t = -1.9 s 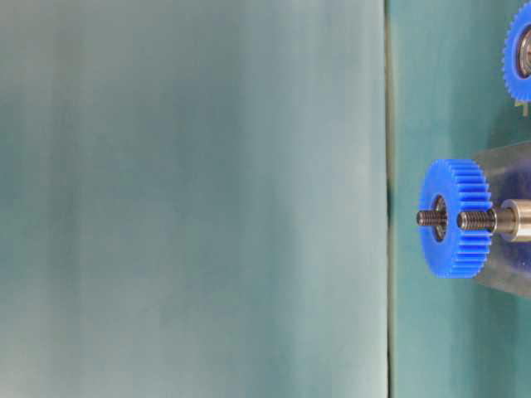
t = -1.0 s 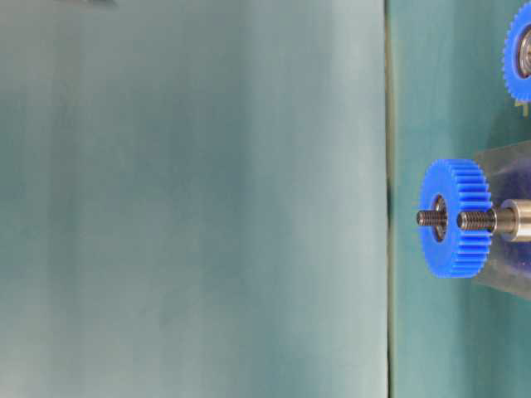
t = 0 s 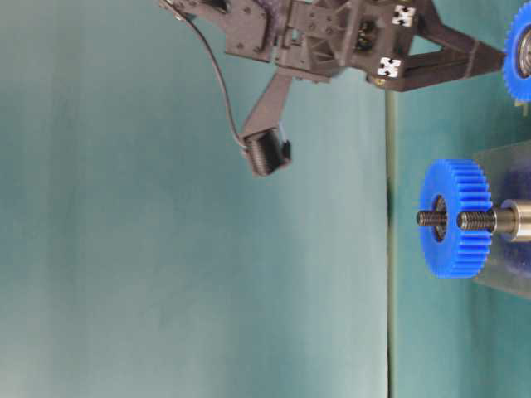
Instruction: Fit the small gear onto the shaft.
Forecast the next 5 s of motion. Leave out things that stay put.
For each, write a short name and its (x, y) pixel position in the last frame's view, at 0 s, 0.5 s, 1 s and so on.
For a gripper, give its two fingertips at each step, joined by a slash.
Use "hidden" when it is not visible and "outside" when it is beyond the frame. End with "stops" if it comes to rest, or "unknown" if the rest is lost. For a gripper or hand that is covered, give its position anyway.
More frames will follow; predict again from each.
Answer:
small blue gear: (529, 51) (529, 51) (529, 51) (529, 51) (529, 51) (529, 51) (529, 48) (456, 96) (443, 186) (458, 218) (461, 220)
robot's right gripper: (496, 63)/(466, 54) (511, 46)/(476, 40) (523, 52)/(485, 44) (529, 58)/(491, 48) outside/(499, 47) outside/(509, 26) outside/(511, 30) (458, 67)/(447, 64) (407, 187)/(400, 178) (439, 212)/(429, 201) (442, 207)/(432, 197)

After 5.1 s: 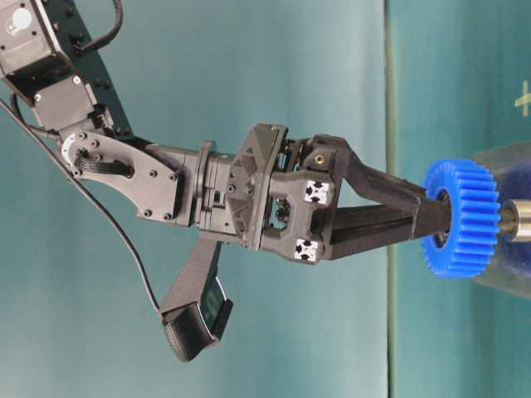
small blue gear: (461, 221) (482, 221) (483, 221) (483, 221) (485, 221) stops
robot's right gripper: (441, 207)/(431, 197) (444, 209)/(428, 192) (402, 225)/(402, 225) (432, 232)/(432, 232) (444, 173)/(444, 173) (412, 221)/(412, 221) (435, 215)/(435, 215) (445, 115)/(445, 115) (462, 166)/(462, 166) (473, 219)/(473, 219) (439, 250)/(439, 250)

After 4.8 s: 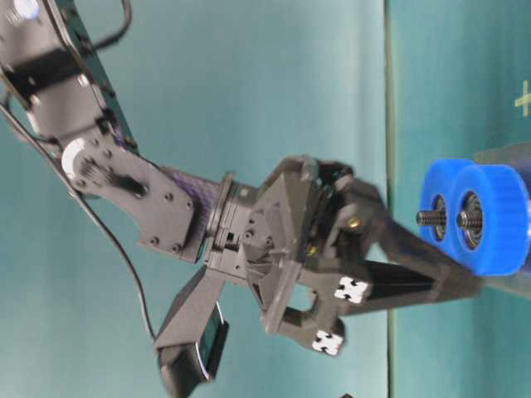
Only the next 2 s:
robot's right gripper: (467, 264)/(467, 264) (437, 203)/(437, 203) (458, 157)/(458, 157) (337, 83)/(337, 83) (347, 72)/(347, 72)

